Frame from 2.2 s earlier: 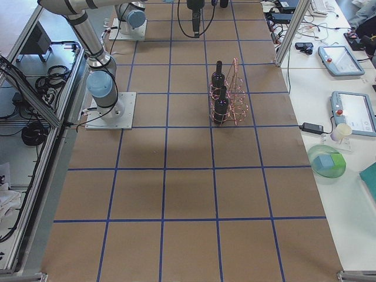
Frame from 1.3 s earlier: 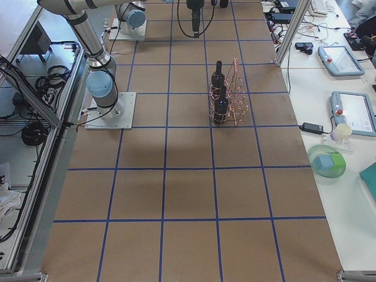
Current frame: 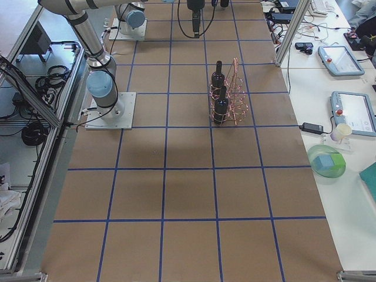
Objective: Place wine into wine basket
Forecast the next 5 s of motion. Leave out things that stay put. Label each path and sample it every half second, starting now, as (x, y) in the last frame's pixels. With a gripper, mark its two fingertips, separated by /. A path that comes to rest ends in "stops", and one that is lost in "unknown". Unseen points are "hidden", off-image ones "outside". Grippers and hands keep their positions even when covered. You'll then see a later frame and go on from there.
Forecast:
dark wine bottle: (224, 2) (225, 4) (225, 6) (218, 13) (211, 21) (208, 24) (205, 27) (203, 29) (203, 30) (203, 33) (203, 35)
robot's left gripper: outside outside outside outside (211, 4)/(212, 7) (206, 10)/(207, 13) (203, 12)/(204, 15) (202, 13)/(203, 16) (202, 14)/(203, 16) (202, 18)/(203, 20) (203, 19)/(204, 22)

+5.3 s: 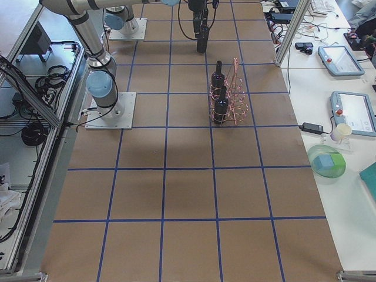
robot's left gripper: (202, 20)/(203, 23) (201, 21)/(203, 24) (201, 22)/(202, 25) (200, 20)/(203, 26) (204, 6)/(207, 13) outside outside outside outside outside outside
robot's right gripper: (199, 26)/(198, 37) (199, 26)/(198, 38) (199, 26)/(198, 38) (198, 26)/(197, 38) (199, 27)/(198, 39) (199, 20)/(198, 31) (198, 8)/(196, 18) (195, 14)/(193, 23) (199, 18)/(198, 27) (200, 20)/(200, 29) (202, 22)/(202, 29)

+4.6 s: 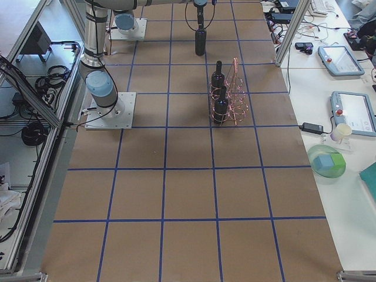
dark wine bottle: (200, 40) (201, 40) (202, 40) (202, 41) (201, 47) (203, 57) (208, 69) (213, 74) (218, 78) (222, 81) (223, 84)
robot's right gripper: (201, 21)/(200, 29) (202, 22)/(202, 29) (203, 24)/(203, 28) (206, 24)/(206, 27) (207, 26)/(207, 30) (205, 39)/(206, 43) (212, 49)/(214, 53) (224, 51)/(226, 55) (227, 57)/(229, 61) (228, 60)/(230, 65) (228, 63)/(231, 67)

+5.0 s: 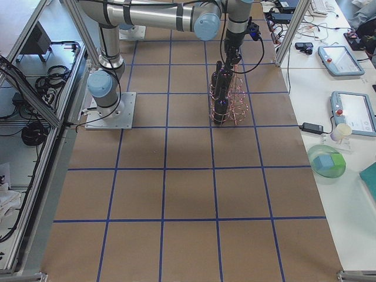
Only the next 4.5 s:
dark wine bottle: (223, 84) (222, 87) (221, 90) (220, 94) stops
robot's right gripper: (228, 63)/(231, 68) (228, 69)/(230, 73) (228, 71)/(230, 75) (225, 74)/(227, 78) (224, 70)/(228, 78) (218, 52)/(224, 64) (198, 34)/(201, 47) (195, 27)/(196, 39) (199, 25)/(200, 36) (204, 24)/(206, 35)

